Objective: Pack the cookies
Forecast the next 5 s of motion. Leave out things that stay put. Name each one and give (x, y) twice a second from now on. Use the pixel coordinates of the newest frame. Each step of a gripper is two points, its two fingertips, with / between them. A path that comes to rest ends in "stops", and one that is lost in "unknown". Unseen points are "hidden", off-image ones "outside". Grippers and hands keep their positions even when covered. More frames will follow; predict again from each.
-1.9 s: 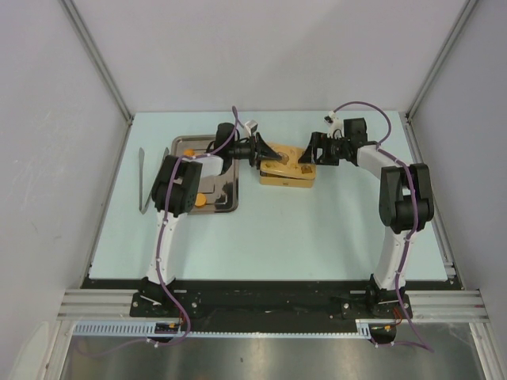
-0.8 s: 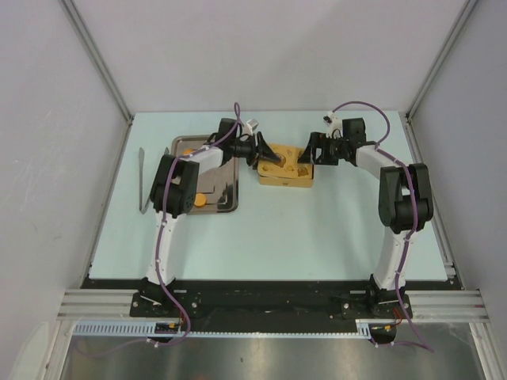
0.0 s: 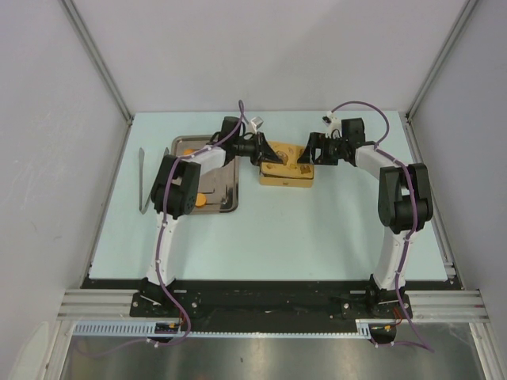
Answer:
robot's left gripper: (282, 163)/(283, 162) (284, 157)/(285, 156) (288, 159)/(289, 158) (292, 164)/(292, 163) (292, 164)/(293, 162) (292, 162)/(293, 161) (290, 160)/(291, 159) (287, 161)/(289, 157) (285, 162)/(288, 157) (281, 161)/(285, 154) (280, 160)/(286, 152)

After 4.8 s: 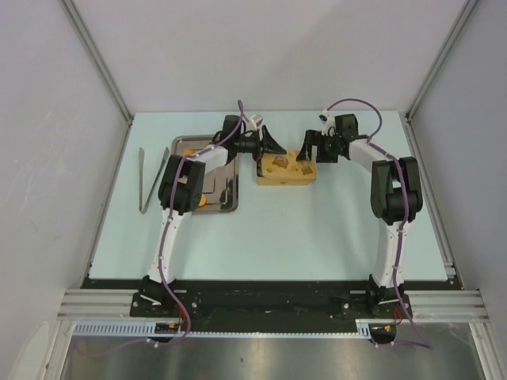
yellow tin lid with bear pictures: (288, 165) (282, 163) (277, 162) (275, 161) (273, 161) (268, 161) (265, 161) (261, 161) (258, 161) (258, 167) (257, 169)
yellow cookie tin base: (284, 168) (278, 167) (273, 166) (272, 165) (270, 165) (267, 166) (264, 166) (260, 166) stops
robot's left gripper: (281, 161)/(286, 153) (278, 159)/(284, 150) (270, 157)/(277, 147) (268, 158)/(276, 147) (265, 156)/(274, 146) (258, 159)/(269, 149) (256, 155)/(267, 146) (249, 160)/(263, 152) (243, 163)/(258, 156) (239, 164)/(255, 157) (239, 162)/(250, 158)
robot's right gripper: (297, 159)/(315, 161) (298, 159)/(316, 160) (296, 160)/(314, 161) (293, 161)/(312, 161) (292, 160)/(310, 161) (290, 162)/(308, 162) (289, 162)/(308, 162) stops

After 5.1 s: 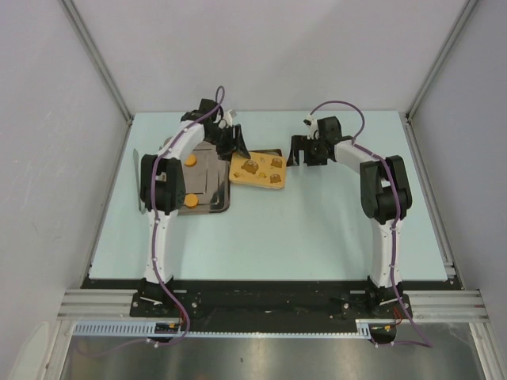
yellow tin lid with bear pictures: (257, 169) (259, 168) (261, 166) (258, 162) (257, 160) (257, 160) (257, 159) (257, 159) stops
robot's left gripper: (240, 162)/(250, 158) (241, 158)/(247, 155) (242, 160)/(245, 156) (240, 153)/(241, 151) (239, 152)/(240, 150) (239, 151)/(240, 149) (239, 149)/(240, 148) (239, 150)/(240, 148) (237, 153)/(239, 150) (233, 159)/(238, 152) (231, 160)/(237, 152)
robot's right gripper: (287, 165)/(306, 165) (289, 165)/(308, 164) (291, 165)/(309, 165) (295, 164)/(314, 164) (293, 165)/(313, 165) (292, 166)/(311, 166) (289, 165)/(307, 164) (277, 156)/(295, 154) (269, 161)/(287, 159) stops

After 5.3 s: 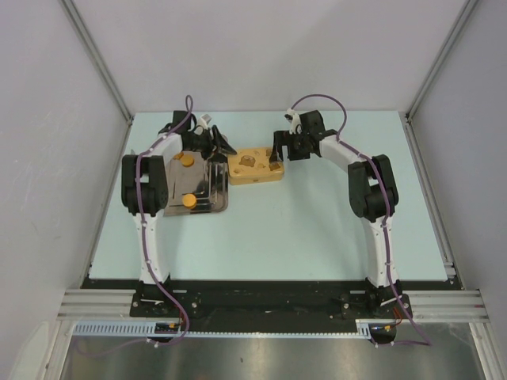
robot's left gripper: (229, 161)/(236, 153) (224, 162)/(232, 155) (221, 165)/(229, 159) (225, 167)/(233, 160) (227, 166)/(236, 160) (229, 167)/(237, 162) (231, 166)/(234, 165) (231, 168)/(238, 164) (233, 160)/(241, 156) stops

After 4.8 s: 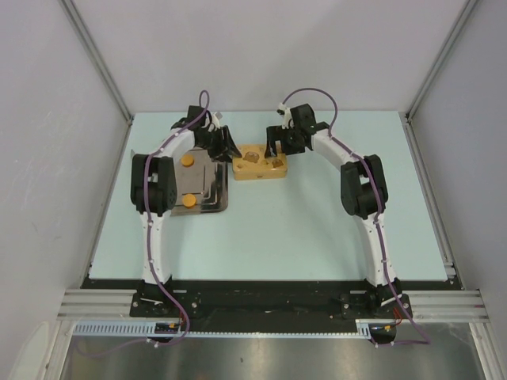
robot's left gripper: (233, 161)/(241, 157) (234, 161)/(241, 157) (234, 161)/(239, 159) (233, 170)/(241, 166) (234, 173)/(239, 171) (233, 176)/(240, 172) (227, 172)/(236, 169) (229, 162)/(238, 159) (230, 158)/(240, 156) (231, 156)/(241, 155) (222, 151)/(236, 151)
robot's right gripper: (266, 157)/(285, 154) (266, 156)/(285, 154) (267, 157)/(285, 154) (267, 157)/(285, 154) (267, 157)/(285, 154) (269, 160)/(288, 157) (277, 150)/(298, 146) (286, 155)/(308, 149) (297, 159)/(320, 151) (307, 162)/(331, 154) (320, 157)/(346, 150)

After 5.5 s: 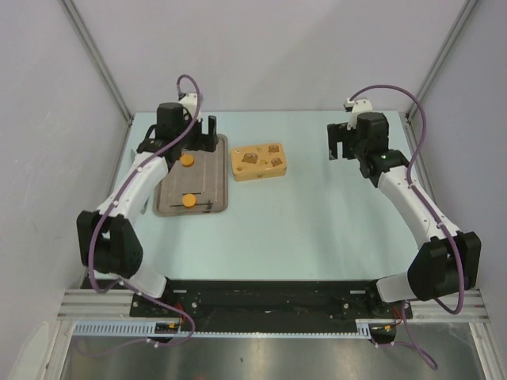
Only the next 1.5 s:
robot's left gripper: (192, 136)/(217, 139) (157, 134)/(187, 137) (155, 134)/(186, 137) unknown
robot's right gripper: (332, 146)/(360, 141) (340, 136)/(369, 134) (348, 132)/(379, 131) unknown

